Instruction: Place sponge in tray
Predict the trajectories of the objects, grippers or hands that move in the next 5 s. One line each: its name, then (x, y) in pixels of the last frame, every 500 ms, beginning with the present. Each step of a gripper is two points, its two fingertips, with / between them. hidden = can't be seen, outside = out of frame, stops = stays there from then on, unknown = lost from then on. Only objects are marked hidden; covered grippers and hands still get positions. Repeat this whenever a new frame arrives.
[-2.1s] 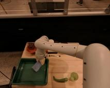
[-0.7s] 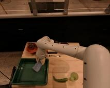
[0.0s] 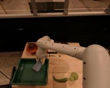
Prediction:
blue-gray sponge: (37, 66) (37, 66) (37, 66) (37, 66) (37, 65) (38, 65) (38, 65) (38, 65) stops

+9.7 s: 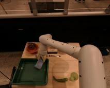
blue-gray sponge: (39, 64) (39, 64) (40, 65) (41, 67) (42, 68) stops
robot's right gripper: (41, 61)/(39, 61) (41, 62)/(39, 61) (44, 64)/(36, 61) (46, 65)/(35, 61) (46, 65)/(35, 61) stops

